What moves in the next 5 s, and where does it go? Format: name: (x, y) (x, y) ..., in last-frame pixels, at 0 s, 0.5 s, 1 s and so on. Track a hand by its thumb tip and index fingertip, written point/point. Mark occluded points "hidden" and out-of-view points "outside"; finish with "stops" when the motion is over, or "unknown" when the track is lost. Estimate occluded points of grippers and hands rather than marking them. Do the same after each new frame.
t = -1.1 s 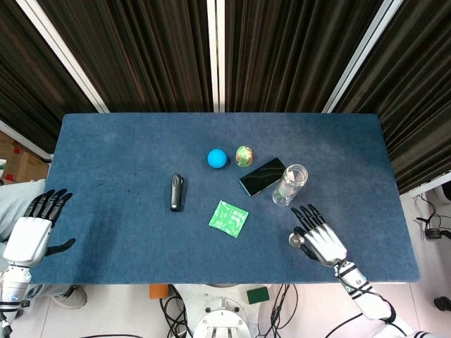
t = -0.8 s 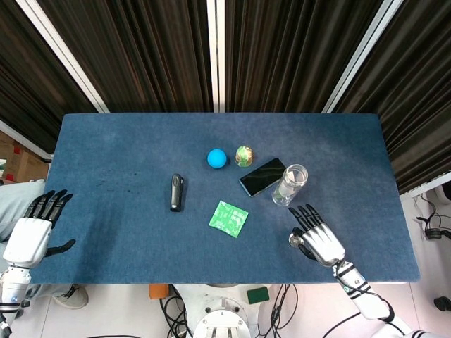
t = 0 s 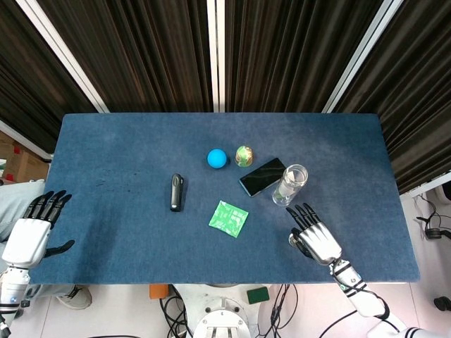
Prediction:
small metal tea strainer: (296, 240) (297, 238) (296, 224) (297, 185) (298, 174) (300, 172) (299, 172) (297, 173) stops
right robot hand: (296, 242)/(293, 232) (297, 241)/(295, 230) (299, 227)/(297, 217) (298, 189)/(296, 176) (299, 176)/(296, 162) (302, 174)/(298, 160) (300, 173)/(297, 159) (299, 174)/(292, 153) (303, 181)/(288, 149) (310, 192)/(294, 163) (308, 198)/(296, 175)

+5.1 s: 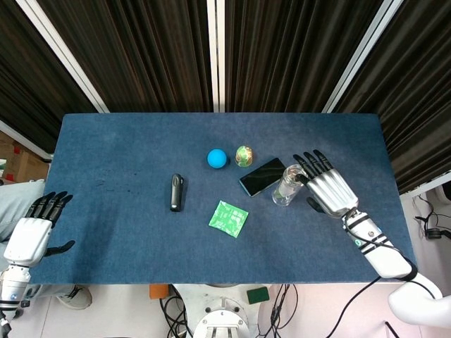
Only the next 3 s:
right robot hand: (308, 199)/(297, 177) (305, 199)/(294, 178) (304, 198)/(292, 177) (304, 197)/(293, 177) (304, 196)/(293, 176) (317, 200)/(309, 174) (351, 211)/(350, 169)

